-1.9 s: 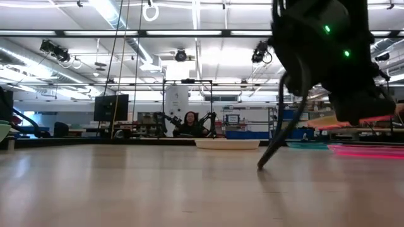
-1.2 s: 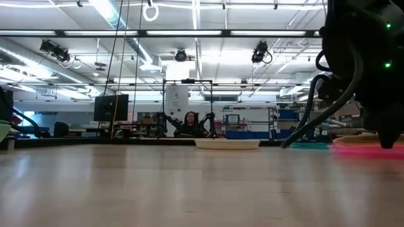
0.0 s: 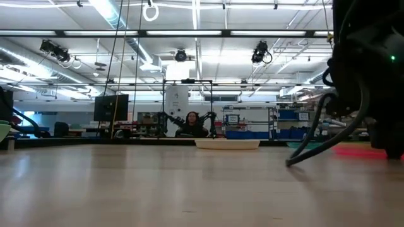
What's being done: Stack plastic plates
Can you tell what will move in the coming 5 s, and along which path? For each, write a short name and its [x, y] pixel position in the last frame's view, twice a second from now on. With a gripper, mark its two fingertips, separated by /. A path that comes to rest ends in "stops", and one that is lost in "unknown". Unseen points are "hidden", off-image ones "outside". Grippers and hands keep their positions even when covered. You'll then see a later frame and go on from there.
orange plastic plate: [371, 148] [368, 148] [365, 148] [365, 136] [340, 126] [324, 125] [310, 134] [312, 139] [315, 140] [316, 143] [316, 143]
translucent pink plate: [372, 151] [370, 150] [367, 150] [365, 139] [340, 129] [324, 126] [310, 136] [312, 140] [315, 141] stops
robot's right gripper: [400, 162]/[397, 152] [395, 162]/[392, 153] [387, 160]/[386, 159] [373, 139]/[373, 139] [359, 115]/[359, 115] [335, 126]/[335, 126] [320, 137]/[320, 137] [318, 141]/[318, 140] [317, 140]/[317, 137] [321, 147]/[321, 138] [318, 148]/[324, 141]

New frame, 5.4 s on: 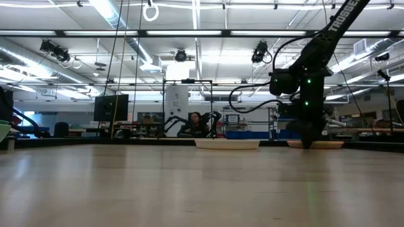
orange plastic plate: [315, 144] [316, 144] [320, 143] [282, 125] hidden hidden hidden hidden hidden hidden hidden
translucent pink plate: [315, 144] [316, 144] [320, 143] [282, 125] hidden hidden hidden hidden hidden hidden hidden
translucent teal plate: [315, 145] [316, 145] [320, 144] [282, 126] hidden hidden hidden hidden hidden hidden hidden
large cream plate: [227, 144] [227, 144] [227, 144] [227, 144] [228, 144] [229, 144] [229, 144] [229, 144] [229, 144] [229, 144] [235, 144]
robot's right gripper: [305, 150]/[312, 145] [307, 149]/[311, 148] [308, 147]/[308, 147] [277, 123]/[278, 122] [250, 112]/[250, 112] [239, 136]/[239, 135] [236, 144]/[235, 140] [228, 126]/[229, 121] [227, 133]/[228, 125] [238, 145]/[239, 138] [240, 147]/[240, 143]

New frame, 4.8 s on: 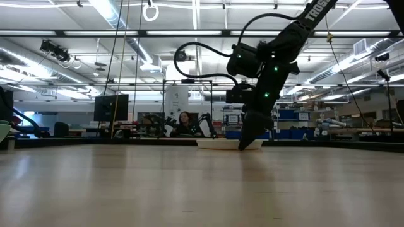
large cream plate: [229, 144] [245, 144] [235, 143] [194, 99] [149, 61] [114, 60] [127, 83] [140, 95] [135, 70] [139, 62] [147, 62]
robot's left gripper: outside outside outside outside outside outside [13, 2]/outside outside outside [116, 3]/outside [134, 37]/[106, 33]
robot's right gripper: [239, 148]/[239, 143] [240, 145]/[240, 145] [233, 142]/[233, 141] [182, 76]/[182, 76] [156, 41]/[156, 41] [110, 57]/[110, 56] [137, 74]/[137, 73] [150, 83]/[150, 83] [153, 60]/[152, 59] [152, 33]/[151, 33] [164, 42]/[163, 42]

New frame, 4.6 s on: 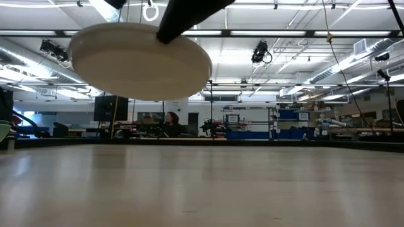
large cream plate: [140, 62] [149, 62] [157, 63] [153, 60] [131, 51] [148, 59] [140, 56] [88, 44] [22, 28] hidden hidden
robot's left gripper: [122, 6]/outside [133, 48]/[105, 48] [143, 58]/[125, 70] [143, 35]/[132, 51] [133, 16]/[121, 36] [141, 62]/[134, 80] [132, 68]/[130, 72] [95, 68]/[92, 71] outside outside outside
robot's right gripper: [158, 38]/[157, 38] [163, 43]/[163, 42] [163, 41]/[162, 41] [138, 18]/[140, 19] [126, 1]/[127, 3] [133, 5]/[134, 7] outside/[134, 7] outside outside outside outside

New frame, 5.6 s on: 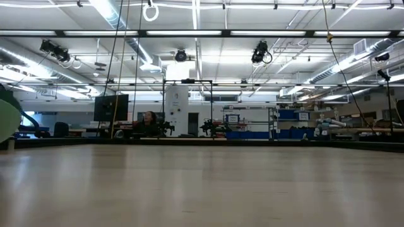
stack of green bowls: [3, 119] [8, 133] stops
robot's left gripper: outside outside outside outside outside outside [54, 63]/[40, 68] [67, 22]/[65, 18] outside [134, 46]/[134, 43] [119, 34]/[119, 32]
robot's right gripper: outside outside outside outside outside outside/[181, 27] outside/[180, 6] [251, 5]/[251, 11] [248, 41]/[249, 49] [258, 24]/[258, 25] [349, 52]/[348, 53]

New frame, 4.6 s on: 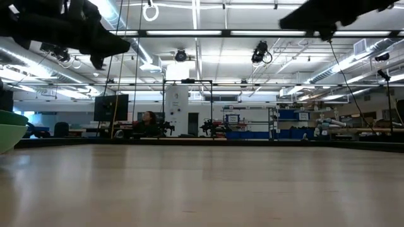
robot's left gripper: [132, 47]/[131, 44] [117, 35]/[116, 33] [110, 59]/[109, 57] [105, 44]/[102, 41] [103, 26]/[100, 23] [104, 35]/[102, 32] stops
robot's right gripper: [275, 25]/[275, 26] [359, 70]/[358, 70] [369, 46]/[369, 47] [360, 55]/[359, 55] [348, 75]/[348, 76] [340, 83]/[340, 83] [341, 82]/[341, 82] [341, 81]/[341, 82] [356, 88]/[356, 89] [364, 53]/[364, 53] [366, 40]/[365, 41]

